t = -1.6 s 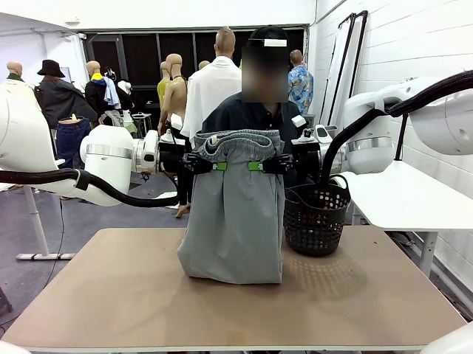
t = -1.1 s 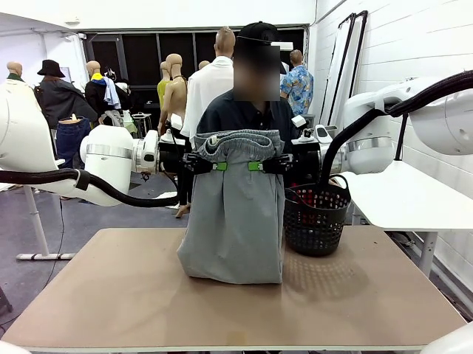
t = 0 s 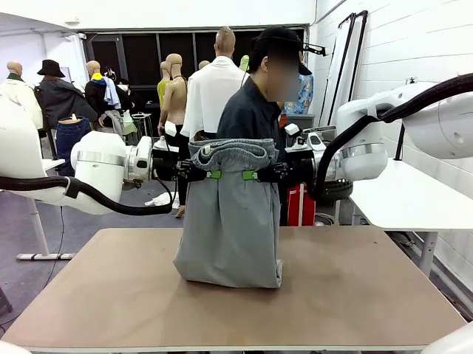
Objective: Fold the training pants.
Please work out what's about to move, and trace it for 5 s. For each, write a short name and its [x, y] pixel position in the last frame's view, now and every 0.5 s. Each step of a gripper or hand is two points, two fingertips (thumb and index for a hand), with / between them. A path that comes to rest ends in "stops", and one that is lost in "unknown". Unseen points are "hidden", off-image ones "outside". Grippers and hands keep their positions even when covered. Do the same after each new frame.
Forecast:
gray training pants: [231, 216] [230, 217] [230, 212] [231, 195] [231, 177] [232, 179] [233, 180] [234, 170] [233, 180] [231, 189] [229, 200]
black perforated basket: [326, 172] hidden hidden [373, 170] stops
hand on the right: outside outside outside [368, 161]/[377, 171] [350, 185]/[354, 191] outside outside outside outside outside outside
robot's left gripper: [220, 175]/[220, 174] [219, 188]/[219, 187] [225, 166]/[224, 165] [227, 143]/[227, 143] [228, 126]/[228, 126] [228, 129]/[228, 129] [227, 128]/[227, 128] [229, 122]/[229, 122] [227, 134]/[226, 134] [226, 142]/[226, 142] [218, 166]/[218, 166]
robot's right gripper: [243, 176]/[243, 176] [242, 187]/[242, 188] [237, 166]/[238, 167] [238, 143]/[238, 144] [237, 127]/[237, 127] [237, 128]/[237, 128] [238, 126]/[238, 127] [238, 121]/[238, 122] [239, 135]/[239, 136] [239, 143]/[239, 143] [241, 165]/[241, 165]

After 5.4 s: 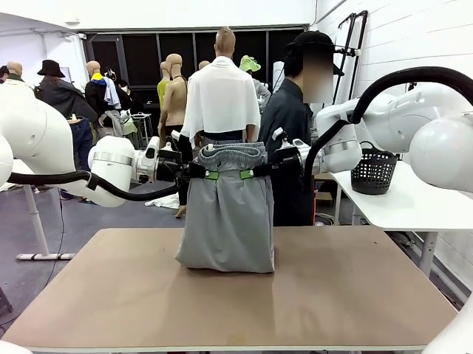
gray training pants: [228, 210] [228, 210] [228, 226] [224, 242] [224, 249] [224, 252] [223, 260] [224, 264] stops
robot's left gripper: [218, 176]/[218, 177] [218, 176]/[218, 177] [215, 200]/[215, 201] [208, 222]/[208, 222] [208, 232]/[208, 233] [209, 233]/[208, 234] [207, 246]/[207, 247] [211, 248]/[211, 250] [216, 250]/[216, 251] [217, 250]/[217, 252] [218, 245]/[217, 247]
robot's right gripper: [241, 176]/[241, 175] [241, 176]/[241, 176] [240, 198]/[240, 197] [237, 221]/[237, 220] [236, 230]/[236, 228] [236, 231]/[236, 230] [235, 247]/[235, 246] [239, 250]/[239, 248] [242, 251]/[242, 249] [241, 251]/[241, 249] [241, 247]/[240, 245]

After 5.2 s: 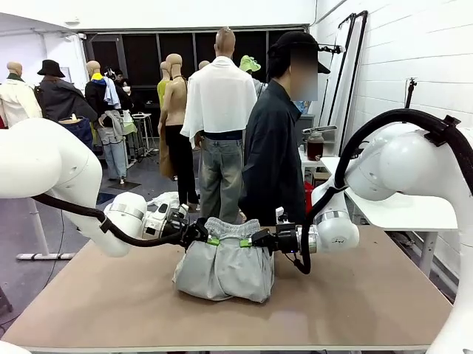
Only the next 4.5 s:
robot's left gripper: [219, 245]/[218, 246] [221, 245]/[220, 246] [222, 243]/[221, 244] [223, 246]/[222, 247] [223, 249]/[223, 250] [220, 245]/[217, 252] [217, 238]/[210, 254] [200, 235]/[192, 256] [183, 233]/[176, 255] [184, 231]/[177, 254]
robot's right gripper: [241, 246]/[240, 244] [242, 243]/[241, 241] [243, 241]/[242, 239] [245, 244]/[244, 242] [245, 247]/[244, 245] [251, 247]/[249, 240] [264, 249]/[259, 234] [280, 251]/[271, 234] [291, 248]/[280, 232] [293, 248]/[282, 232]

